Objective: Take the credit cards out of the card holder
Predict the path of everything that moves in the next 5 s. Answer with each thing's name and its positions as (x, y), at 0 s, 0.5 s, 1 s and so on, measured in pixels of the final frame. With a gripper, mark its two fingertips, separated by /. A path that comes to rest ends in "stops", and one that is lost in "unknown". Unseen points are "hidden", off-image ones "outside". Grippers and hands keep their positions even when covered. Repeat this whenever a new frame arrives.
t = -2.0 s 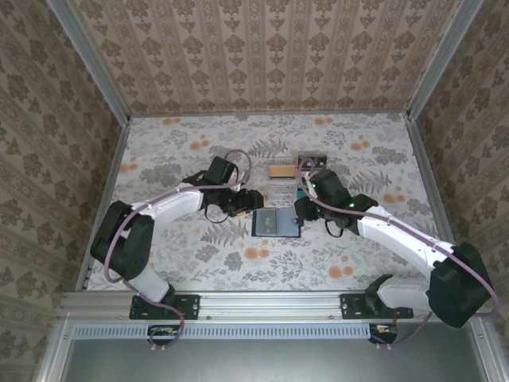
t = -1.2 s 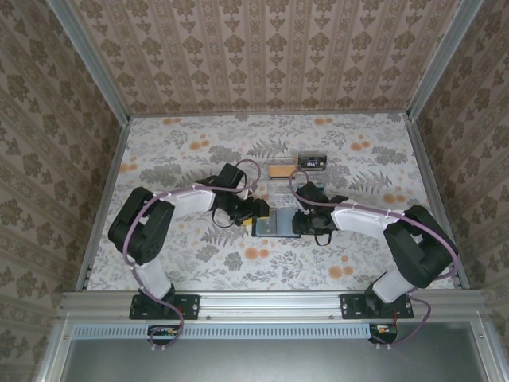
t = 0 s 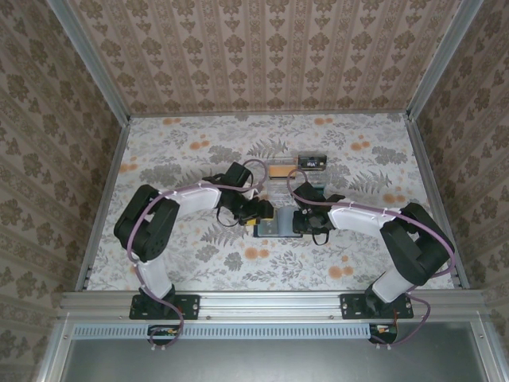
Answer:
robot's left gripper: (259, 223)/(272, 219) (262, 223)/(275, 219) (265, 222)/(283, 217) (263, 223)/(283, 219) (261, 222)/(280, 218) (263, 223)/(281, 219) (265, 222)/(284, 218) (272, 221)/(291, 217) (288, 215)/(307, 212) (281, 217)/(299, 213) (266, 216)/(271, 214)
robot's right gripper: (297, 228)/(305, 228) (297, 228)/(305, 228) (296, 228)/(305, 228) (296, 228)/(305, 228) (296, 228)/(305, 228) (296, 228)/(305, 228) (296, 228)/(304, 228) (296, 227)/(304, 228) (305, 228)/(315, 230) (302, 225)/(312, 227) (280, 217)/(284, 218)

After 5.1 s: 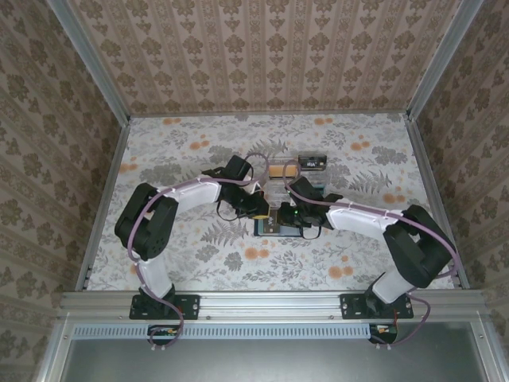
black VIP card: (271, 222) (271, 222) (271, 222) (271, 221) (271, 221) (270, 221) (270, 221) (272, 221) (274, 221) (274, 220) (287, 218)
robot's left gripper: (268, 216)/(268, 216) (264, 221)/(264, 221) (263, 222)/(263, 222) (263, 222)/(263, 222) (263, 222)/(263, 222) (261, 221)/(262, 221) (260, 225)/(260, 225) stops
robot's right gripper: (279, 219)/(283, 219) (279, 222)/(282, 223) (278, 221)/(279, 222) (285, 220)/(286, 220) (282, 220)/(284, 221) (278, 218)/(281, 219) (277, 220)/(280, 222) (278, 221)/(278, 221) (282, 219)/(284, 220) (279, 219)/(280, 220) (292, 217)/(293, 217)

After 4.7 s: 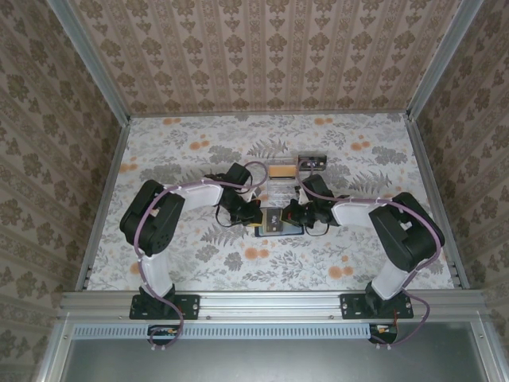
black VIP card: (274, 220) (295, 217) (304, 196) (308, 174) (310, 166) (311, 166) (312, 165) (312, 162) (312, 162) hidden (312, 162)
robot's left gripper: (260, 225)/(260, 225) (260, 225)/(260, 225) (258, 222)/(261, 221) (240, 196)/(260, 192) (232, 195)/(253, 189) (228, 195)/(248, 188) (226, 195)/(246, 188) (226, 197)/(246, 189) (226, 197)/(246, 190) (234, 206)/(253, 198) (246, 217)/(264, 211)
robot's right gripper: (282, 219)/(282, 219) (298, 215)/(299, 216) (306, 198)/(307, 198) (315, 169)/(316, 169) (313, 161)/(313, 161) (311, 162)/(311, 161) (312, 162)/(312, 161) (311, 162)/(312, 150) (310, 159)/(313, 145) (297, 165)/(306, 156) (296, 217)/(305, 213)

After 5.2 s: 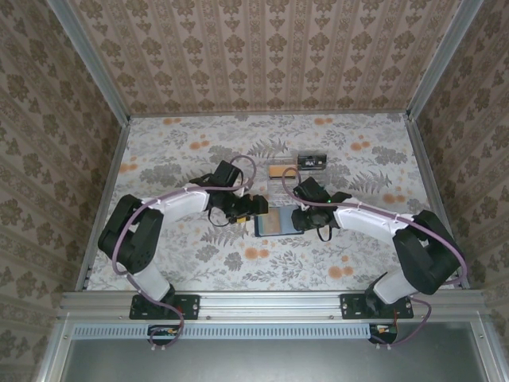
robot's left gripper: (249, 219)/(266, 213) (257, 220)/(272, 215) (259, 221)/(273, 216) (262, 221)/(277, 216) (262, 220)/(277, 215) (258, 219)/(273, 214) (260, 222)/(275, 217) (264, 222)/(278, 219) (264, 221)/(283, 216) (264, 220)/(284, 215) (261, 219)/(268, 217)
robot's right gripper: (297, 222)/(306, 220) (294, 226)/(304, 225) (294, 226)/(303, 225) (294, 226)/(303, 225) (294, 226)/(303, 225) (296, 225)/(304, 225) (295, 226)/(303, 226) (295, 226)/(303, 226) (295, 225)/(303, 226) (304, 218)/(313, 219) (289, 209)/(294, 210)

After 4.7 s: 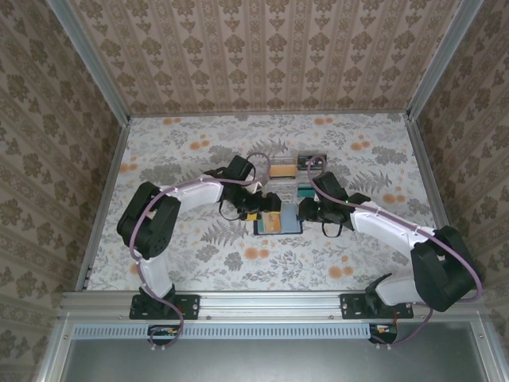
orange card: (272, 220) (272, 220) (271, 220) (271, 220) (274, 219) (275, 219) (274, 219) (274, 220) (277, 219) (280, 219) (290, 214)
robot's left gripper: (260, 218)/(279, 213) (262, 220)/(264, 219) (261, 224)/(261, 224) stops
robot's right gripper: (302, 211)/(310, 212) (283, 215)/(287, 215) (278, 218)/(281, 220) (277, 220)/(279, 221) (284, 219)/(285, 220) (279, 218)/(283, 220) (278, 217)/(284, 219) (279, 218)/(284, 220) (276, 219)/(280, 221) (281, 220)/(281, 220) (299, 218)/(299, 218)

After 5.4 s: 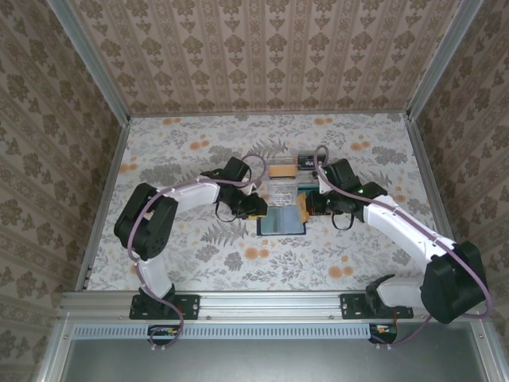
orange card: (303, 207) (299, 183) (287, 174) (282, 172) stops
robot's left gripper: (260, 217)/(265, 215) (237, 187)/(256, 180) (214, 182)/(234, 173) (204, 188)/(224, 177) (203, 189)/(222, 178) (203, 192)/(222, 181) (203, 193)/(222, 182) (215, 198)/(231, 188) (246, 209)/(258, 204) (258, 216)/(268, 212) (260, 219)/(268, 216)
robot's right gripper: (307, 206)/(308, 206) (308, 185)/(309, 185) (292, 172)/(292, 171) (288, 169)/(288, 168) (284, 172)/(284, 171) (282, 172)/(282, 166) (281, 168)/(282, 159) (283, 166)/(289, 159) (298, 215)/(307, 212) (298, 221)/(307, 221) (295, 222)/(305, 221)

